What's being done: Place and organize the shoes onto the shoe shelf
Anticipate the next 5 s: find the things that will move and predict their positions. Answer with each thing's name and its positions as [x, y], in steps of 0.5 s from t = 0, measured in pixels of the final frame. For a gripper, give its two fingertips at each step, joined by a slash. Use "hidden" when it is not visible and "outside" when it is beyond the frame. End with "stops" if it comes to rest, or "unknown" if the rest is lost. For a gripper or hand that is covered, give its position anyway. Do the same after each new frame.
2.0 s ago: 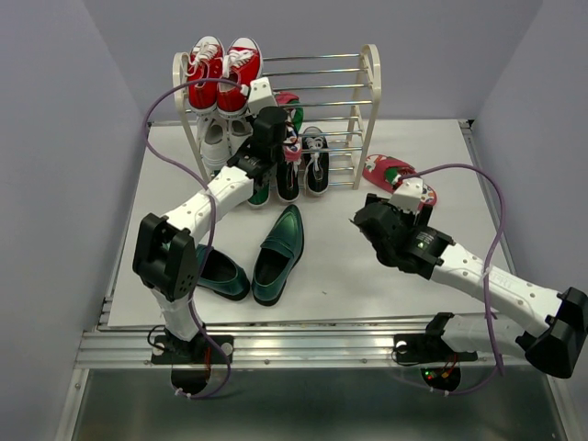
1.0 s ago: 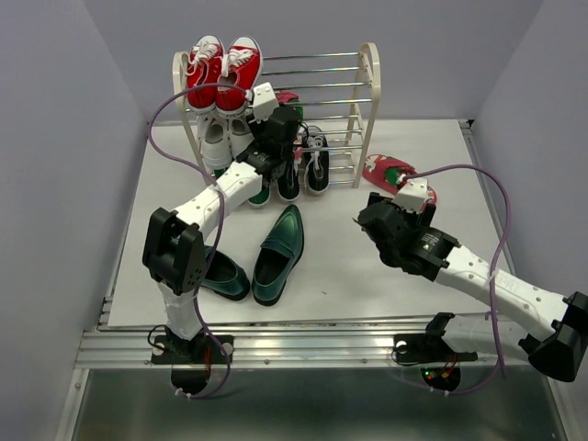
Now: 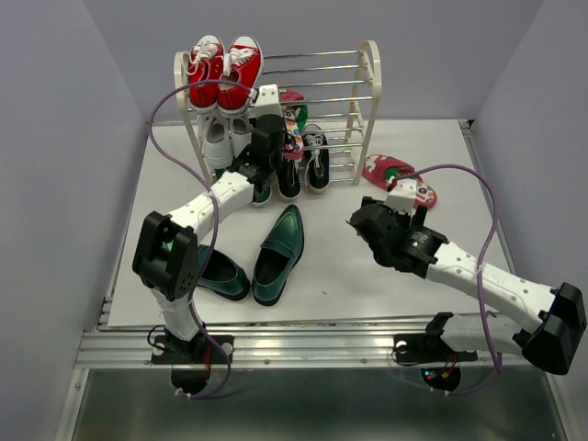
robot's left gripper: [277, 121]/[277, 121] [278, 120]/[278, 120] [264, 123]/[288, 123] [266, 130]/[295, 132] [264, 142]/[295, 143] [270, 145]/[301, 148] [270, 144]/[300, 147] [262, 143]/[294, 146] [259, 142]/[294, 146] [254, 194]/[287, 196] [254, 193]/[287, 195]
robot's right gripper: [371, 217]/[406, 223] [370, 218]/[405, 223] [368, 221]/[402, 225] [364, 222]/[399, 225] [362, 222]/[397, 225] [362, 220]/[396, 223] [361, 220]/[396, 223] [360, 216]/[395, 218] [400, 199]/[434, 208] [423, 188]/[450, 199] [411, 183]/[436, 181]

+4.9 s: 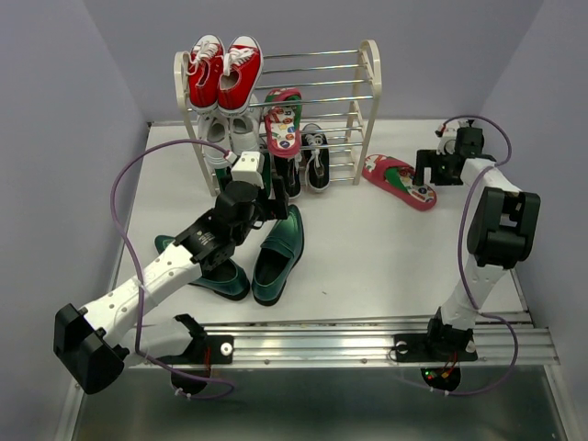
red and green flip-flop: [399, 181] [399, 181] [389, 184] [389, 184] [389, 184] [397, 188] [407, 193] [381, 189] [353, 168] [346, 137] [333, 132]
robot's left gripper: [254, 193]/[287, 195] [255, 191]/[288, 193] [257, 192]/[290, 194] [252, 192]/[285, 193] [249, 191]/[282, 191] [244, 196]/[277, 196] [244, 204]/[275, 202] [243, 206]/[275, 203] [247, 203]/[279, 201] stops
robot's right gripper: [412, 183]/[437, 182] [406, 189]/[429, 188] [390, 201]/[411, 206] [396, 191]/[418, 198] [401, 186]/[409, 188] [403, 191]/[404, 191] [420, 202]/[421, 202] [400, 199]/[400, 199] [364, 162]/[365, 162] [361, 136]/[362, 136] [348, 132]/[349, 132]

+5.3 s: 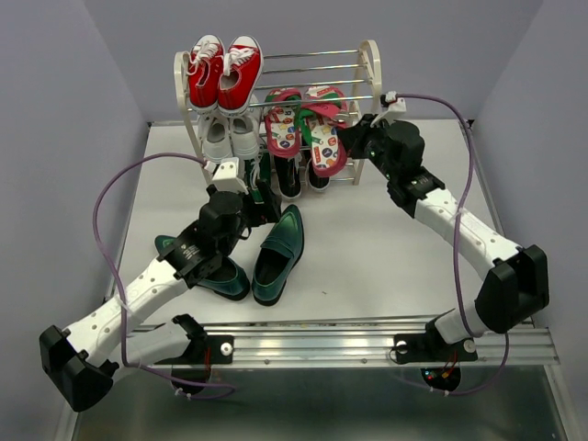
red and green flip-flop: [324, 129] [327, 119] [324, 110] [320, 109] [322, 118] stops
robot's left gripper: [247, 198]/[279, 196] [245, 197]/[277, 195] [252, 197]/[284, 196] [253, 196]/[284, 196] [250, 196]/[282, 196] [248, 197]/[279, 197] [247, 213]/[278, 211] [233, 250]/[262, 238] [229, 269]/[255, 252] stops
robot's right gripper: [339, 129]/[340, 129] [338, 123]/[338, 123] [334, 113]/[335, 113] [329, 113]/[329, 113] [324, 104]/[337, 106] [314, 119]/[342, 121] [318, 146]/[347, 145] [281, 264]/[311, 260] [267, 279]/[298, 281] [265, 275]/[296, 279] [265, 279]/[291, 283]

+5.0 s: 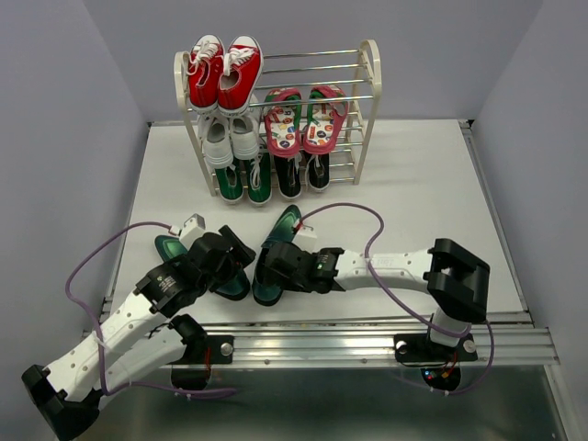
shiny green loafer: [278, 255] [272, 248] [275, 228] [279, 154] [287, 74] [302, 48] [322, 39] [328, 44] [334, 54] [339, 64] [339, 64]
robot's left gripper: [228, 271]/[253, 253] [230, 268]/[255, 250] [236, 254]/[258, 236] [238, 229]/[256, 210] [241, 233]/[265, 225] [245, 231]/[271, 222] [245, 232]/[271, 222] [246, 231]/[273, 222] [249, 233]/[275, 224] [248, 235]/[274, 225] [238, 257]/[263, 241]
robot's right gripper: [265, 279]/[291, 283] [289, 280]/[290, 280] [308, 233]/[309, 233] [310, 159]/[311, 159] [343, 94]/[344, 94] [365, 65]/[366, 65] [363, 61]/[364, 61] [361, 68]/[362, 68] [362, 55]/[380, 61] [355, 48]/[385, 57] [340, 45]/[381, 49]

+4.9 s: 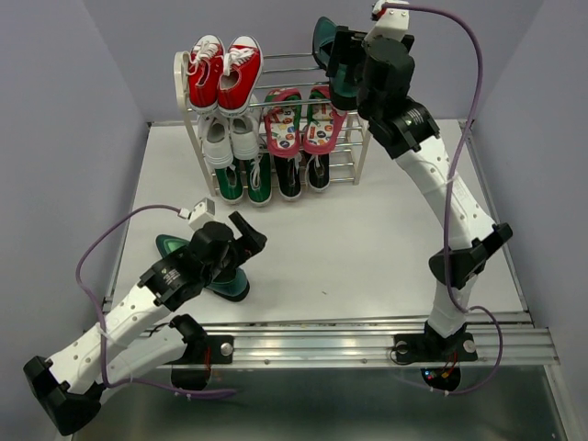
shiny green loafer: [205, 267] [205, 267] [208, 269] [234, 259] [286, 229] [304, 164] [300, 99] [297, 55] [296, 49] [290, 58] [297, 73]
robot's left gripper: [239, 253]/[264, 237] [230, 275]/[254, 253] [241, 271]/[243, 269] [274, 276]/[274, 276] [321, 277]/[321, 277] [333, 219]/[333, 219] [314, 163]/[314, 163] [303, 120]/[303, 120] [311, 112]/[311, 112] [308, 96]/[313, 100] [293, 67]/[318, 90]
robot's right gripper: [338, 47]/[380, 51] [371, 58]/[414, 63] [394, 118]/[431, 131] [390, 147]/[424, 160] [397, 154]/[432, 168] [402, 163]/[437, 177] [405, 163]/[440, 177] [400, 166]/[437, 178] [404, 165]/[441, 178] [404, 165]/[440, 178] [411, 163]/[448, 177]

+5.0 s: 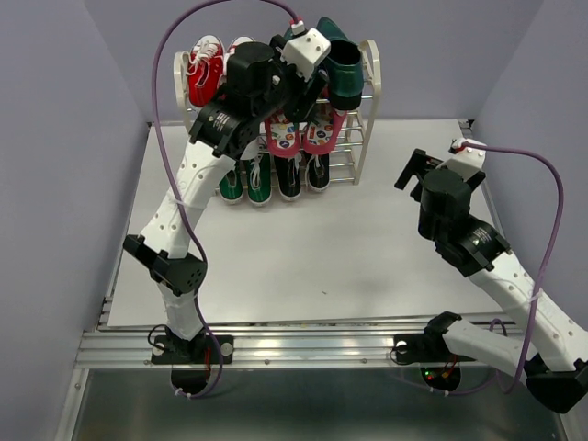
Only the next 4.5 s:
robot's left gripper: [293, 67]/[318, 90] [278, 55]/[313, 80] [239, 137]/[275, 149] [237, 211]/[267, 213] [244, 223]/[273, 221] [241, 221]/[270, 219] [241, 221]/[270, 219] [241, 220]/[270, 218] [224, 232]/[253, 221] [217, 236]/[245, 223]
robot's right gripper: [411, 163]/[448, 177] [405, 166]/[443, 178] [378, 176]/[414, 179] [329, 173]/[362, 171] [303, 153]/[335, 148] [309, 149]/[342, 148] [322, 146]/[355, 146] [328, 144]/[364, 145] [371, 206]/[406, 209] [373, 213]/[407, 219]

